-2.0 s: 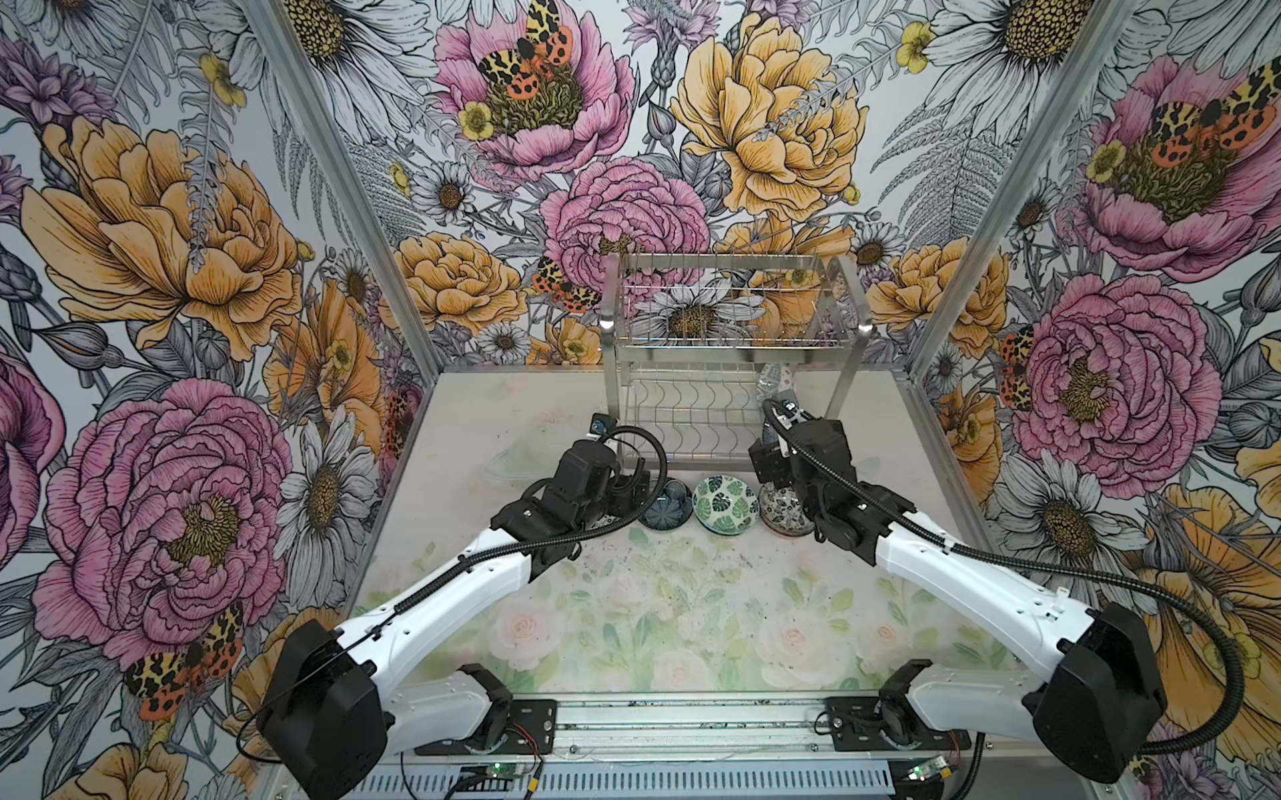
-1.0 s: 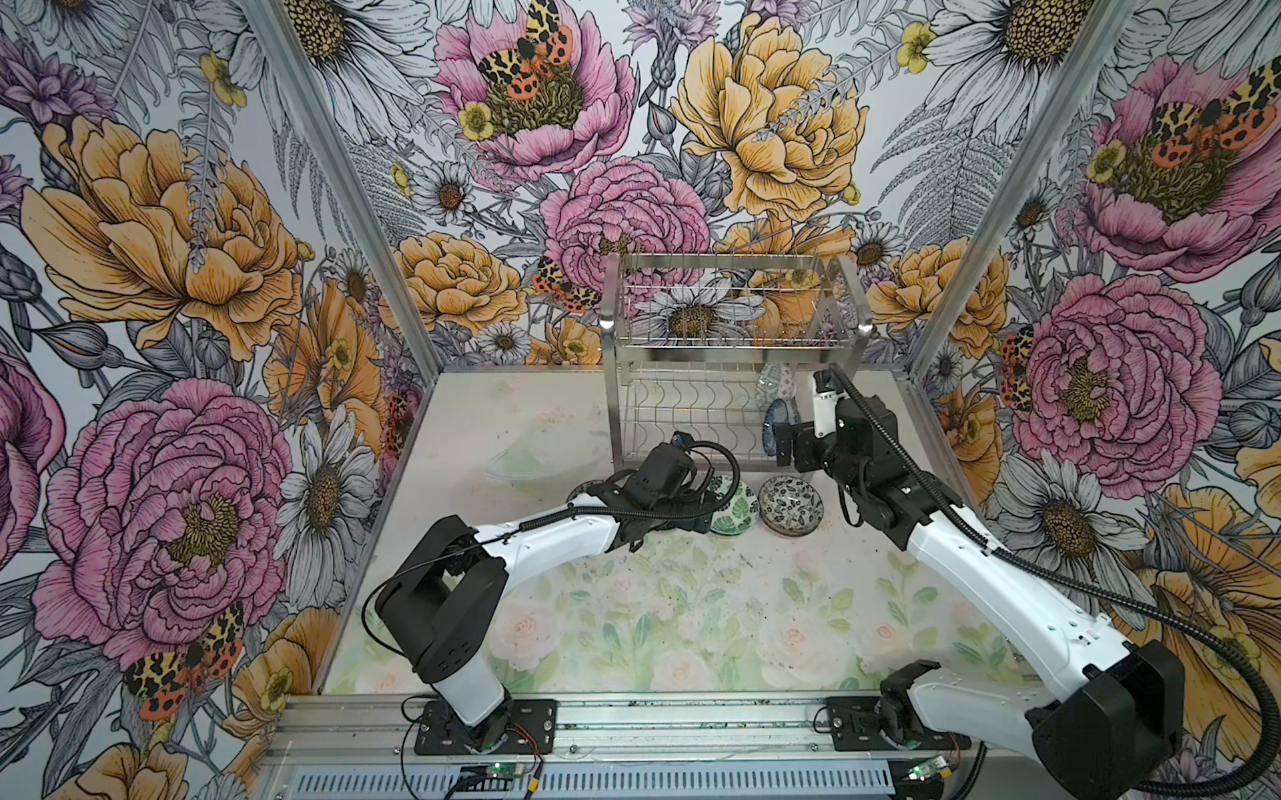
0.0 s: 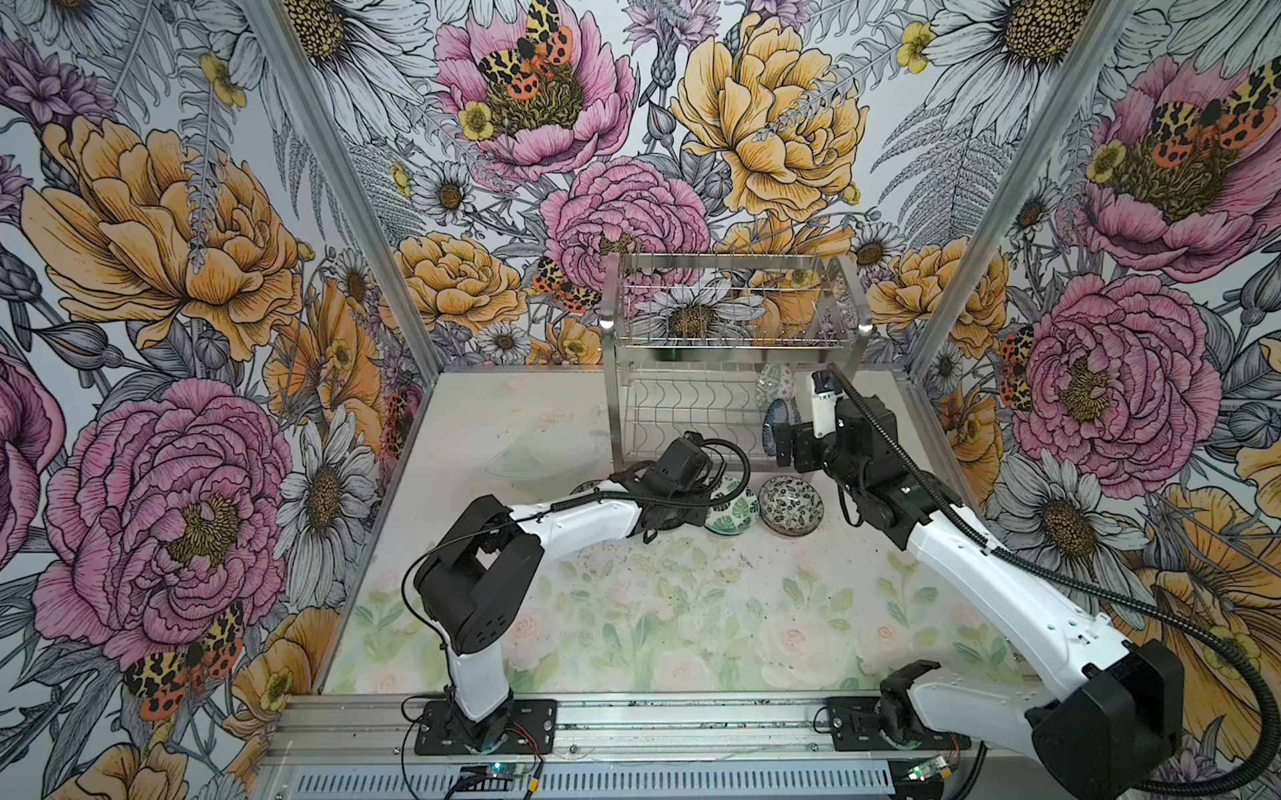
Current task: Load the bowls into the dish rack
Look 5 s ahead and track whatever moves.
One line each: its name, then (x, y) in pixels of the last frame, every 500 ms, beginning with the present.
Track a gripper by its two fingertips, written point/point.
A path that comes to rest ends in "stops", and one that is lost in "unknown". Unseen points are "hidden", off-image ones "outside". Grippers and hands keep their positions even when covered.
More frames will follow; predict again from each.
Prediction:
green leaf-patterned bowl: (725, 504) (727, 504) (729, 506) (729, 507) (724, 505) (712, 480) (690, 456) (689, 447) (689, 442) (693, 444) (720, 438)
robot's left gripper: (689, 497)/(708, 502) (691, 502)/(705, 506) (695, 499)/(702, 501) (700, 494)/(704, 495) (697, 485)/(700, 486) (688, 467)/(690, 468) (655, 454)/(657, 454) (654, 442)/(657, 441) (653, 440)/(656, 440) (656, 442)/(661, 442) (594, 443)/(648, 449)
robot's right gripper: (775, 426)/(829, 416) (775, 426)/(829, 415) (775, 426)/(829, 415) (774, 427)/(828, 416) (774, 427)/(828, 416) (773, 429)/(826, 417) (741, 437)/(790, 425) (714, 438)/(745, 433) (708, 438)/(718, 437) (716, 439)/(718, 439) (761, 428)/(763, 427)

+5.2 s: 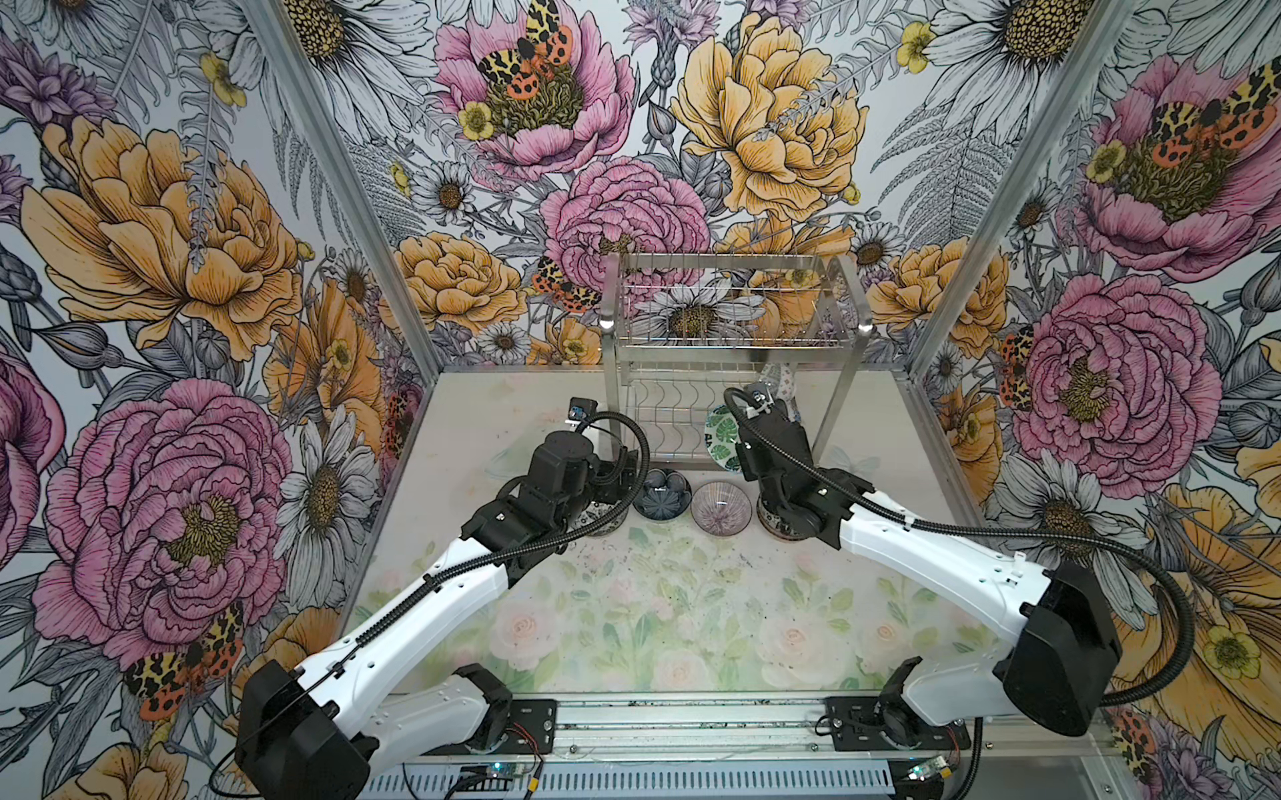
green leaf-patterned bowl: (731, 436) hidden hidden (748, 396) (752, 390) stops
robot's left gripper: (580, 446)/(635, 454) (554, 440)/(610, 447) stops
robot's right gripper: (767, 425)/(770, 425) (757, 416)/(759, 416) (747, 393)/(748, 392) (750, 373)/(751, 372) (753, 362)/(755, 361) (749, 361)/(750, 360) (750, 363)/(751, 362) (750, 369)/(751, 368) (749, 373)/(752, 371) (745, 378)/(754, 372) (740, 378)/(765, 363)

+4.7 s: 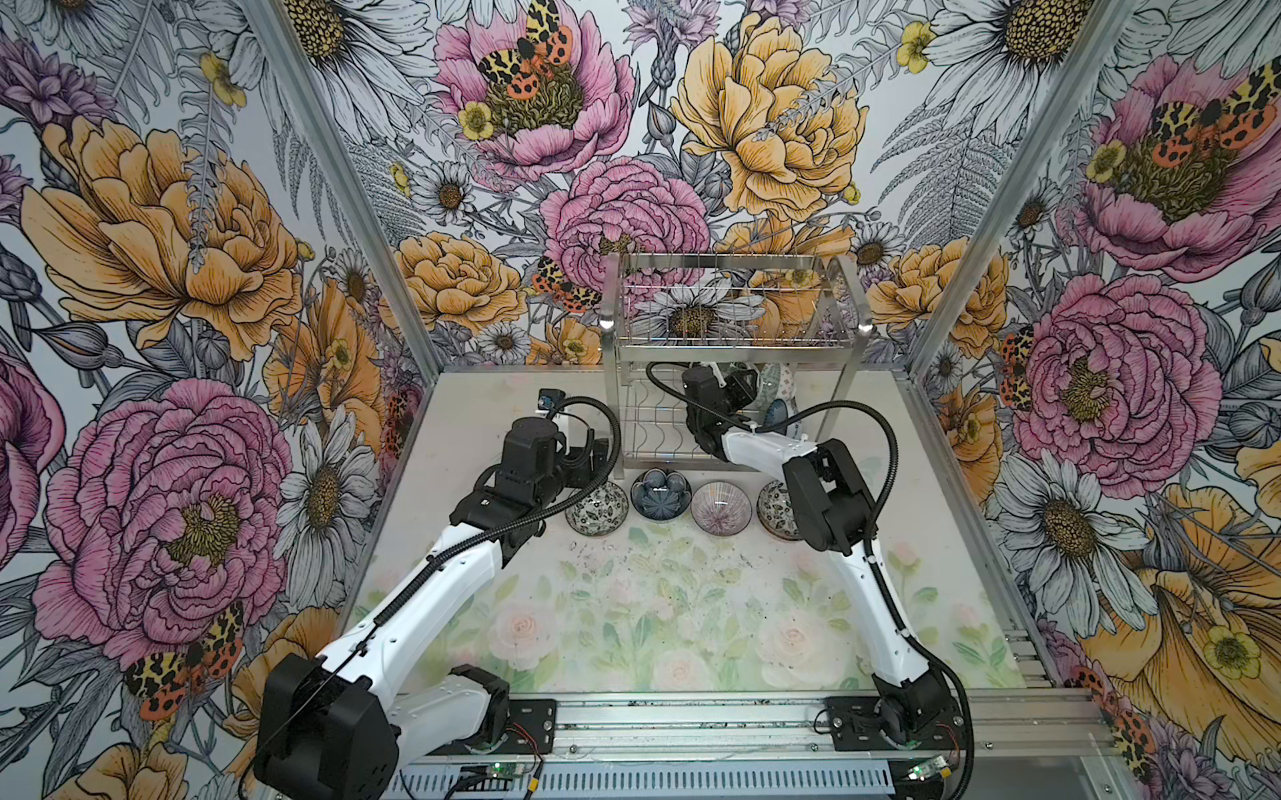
robot's left gripper: (554, 439)/(607, 443) (555, 441)/(609, 446) (559, 441)/(613, 446) (567, 443)/(621, 450) (635, 458)/(685, 474) (703, 472)/(751, 492) (734, 490)/(773, 504) (750, 495)/(775, 504) (761, 500)/(772, 505) (767, 495)/(769, 496) (765, 494)/(767, 495)
robot's right gripper: (744, 380)/(755, 372) (737, 380)/(766, 362) (715, 407)/(753, 382) (738, 425)/(790, 402) (787, 426)/(844, 415) (795, 422)/(852, 414) (801, 419)/(859, 412) (805, 418)/(863, 412) stops

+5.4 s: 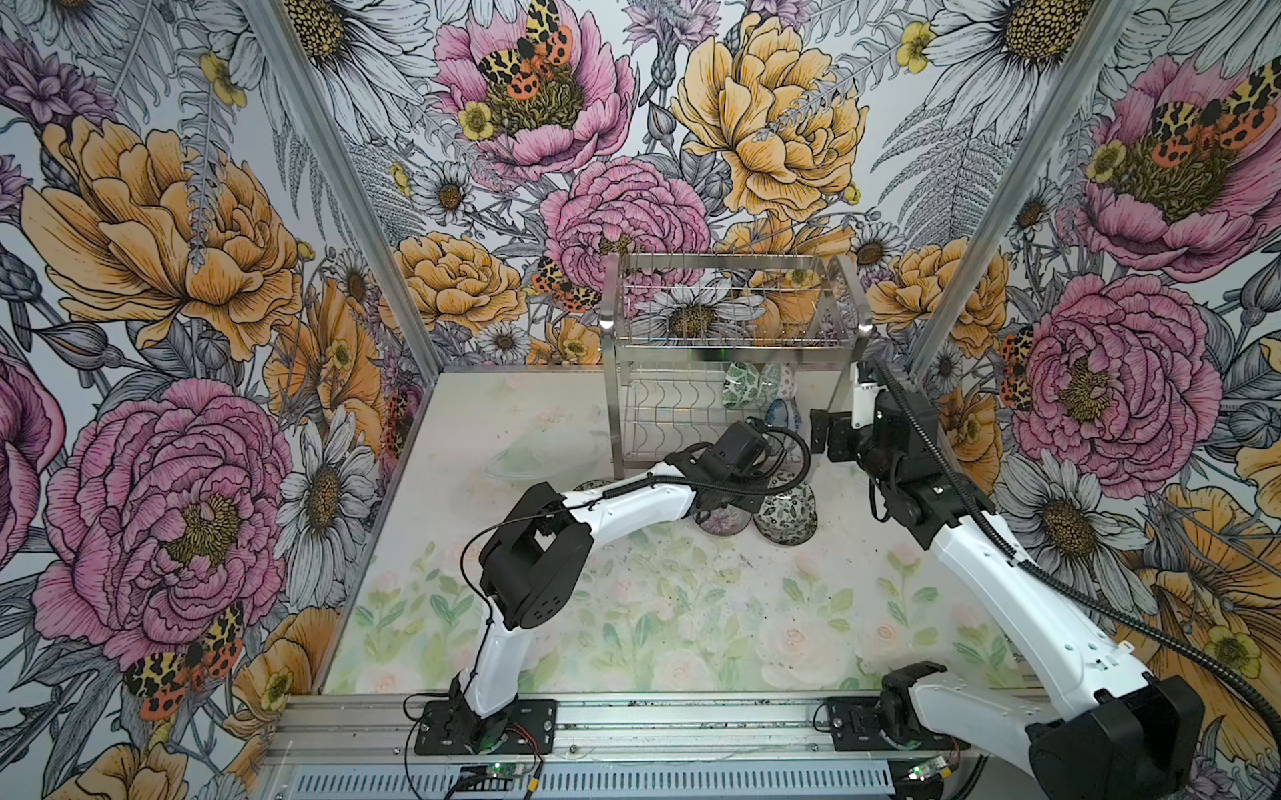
black-and-white floral bowl with pink outside: (785, 508) (780, 493) (753, 469) (703, 451) (676, 442) (679, 440) (683, 438) (699, 439) (718, 431) (727, 424) (735, 419)
robot's left gripper: (754, 485)/(757, 486) (757, 471)/(759, 472) (721, 454)/(724, 455) (653, 445)/(656, 445) (642, 439)/(644, 439) (643, 436)/(645, 436) (648, 431)/(650, 431) (603, 435)/(656, 437) (566, 446)/(622, 446) (559, 445)/(614, 445) (556, 450)/(610, 450)
robot's right gripper: (814, 412)/(872, 408) (815, 412)/(874, 408) (813, 409)/(872, 405) (766, 413)/(818, 405) (699, 433)/(740, 425) (694, 434)/(711, 433) (702, 434)/(705, 434) (715, 432)/(718, 432) (751, 423)/(754, 422) (758, 410)/(760, 409) (753, 398)/(755, 397)

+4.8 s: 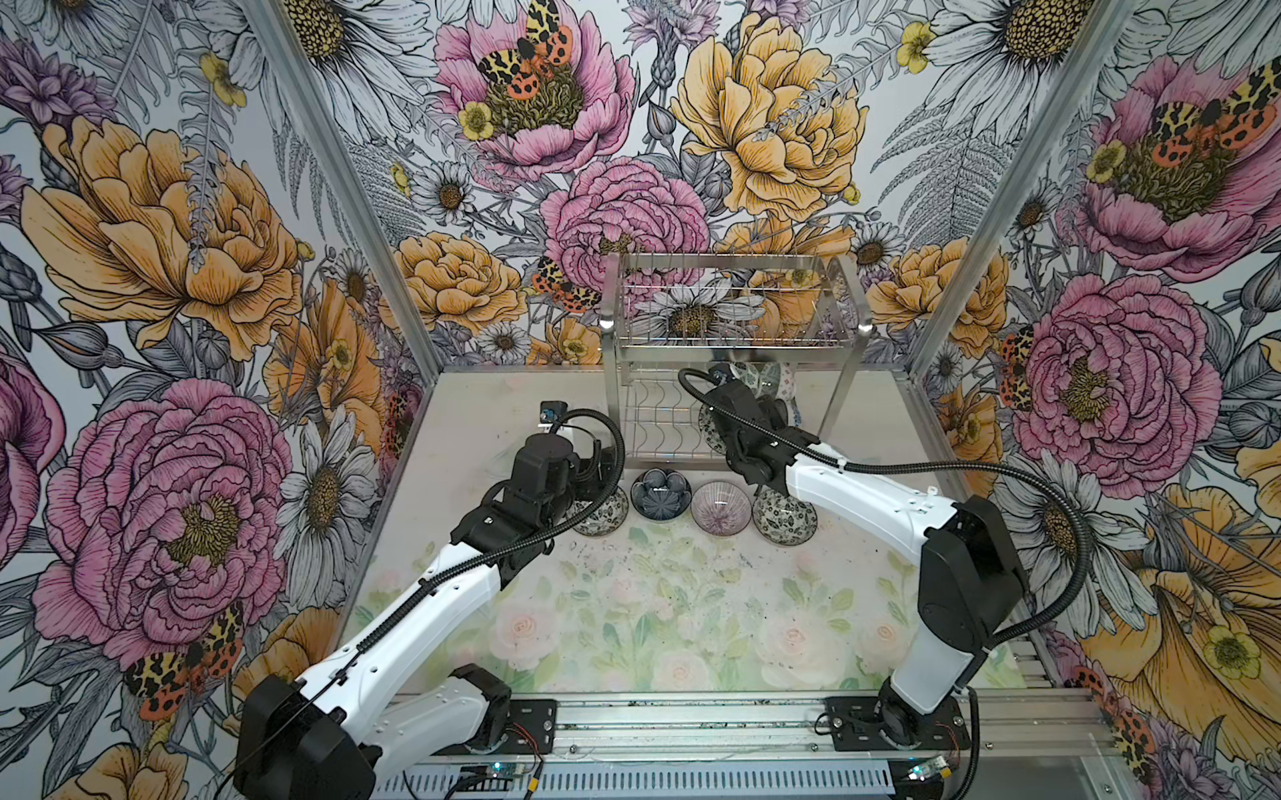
robot's left gripper: (558, 451)/(613, 451) (556, 452)/(610, 451) (553, 452)/(608, 451) (554, 452)/(609, 452) (556, 453)/(610, 453) (555, 458)/(608, 457) (552, 458)/(606, 458) (525, 484)/(579, 478) (526, 521)/(577, 508) (540, 533)/(584, 519) (564, 520)/(579, 516)
robot's right gripper: (756, 406)/(759, 405) (756, 389)/(758, 387) (760, 394)/(761, 392) (765, 398)/(766, 397) (767, 400)/(768, 399) (762, 403)/(763, 401) (746, 408)/(751, 403) (736, 416)/(765, 391) (716, 453)/(761, 423) (721, 451)/(775, 430) (732, 457)/(786, 437)

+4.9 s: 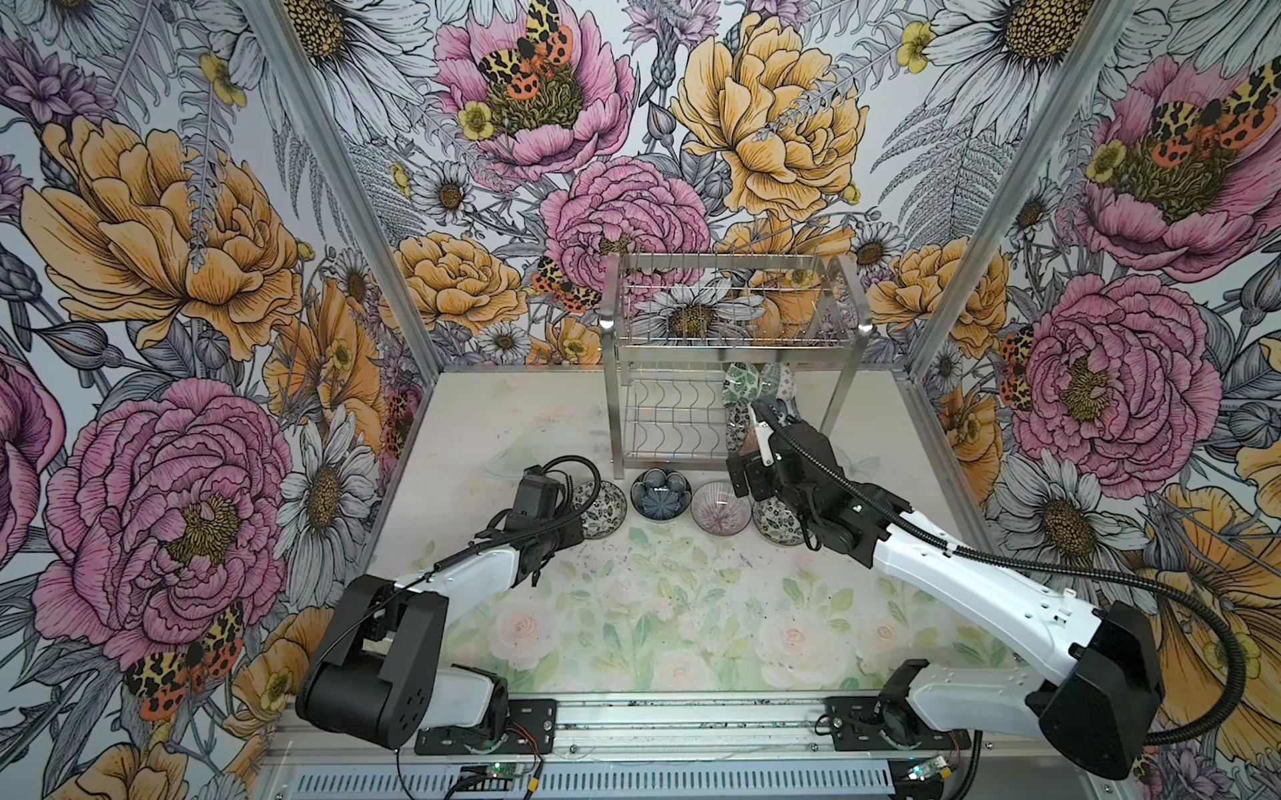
black-and-white floral bowl: (596, 508) (586, 497) (601, 480) (642, 477) (667, 474) (679, 464) (711, 450) hidden hidden (715, 392) (713, 390)
robot's left gripper: (559, 528)/(581, 521) (563, 511)/(565, 511) (572, 480)/(575, 480) (613, 472)/(615, 472) (629, 464)/(632, 464) (598, 463)/(654, 467) (561, 471)/(621, 473) (552, 477)/(610, 479) stops
robot's right gripper: (731, 455)/(785, 435) (735, 462)/(789, 441) (695, 466)/(746, 443) (675, 470)/(722, 454) (687, 461)/(690, 460) (706, 449)/(709, 448) (742, 433)/(745, 432) (734, 411)/(737, 410) (727, 384)/(729, 382) (717, 364)/(719, 362) (712, 354)/(714, 353)

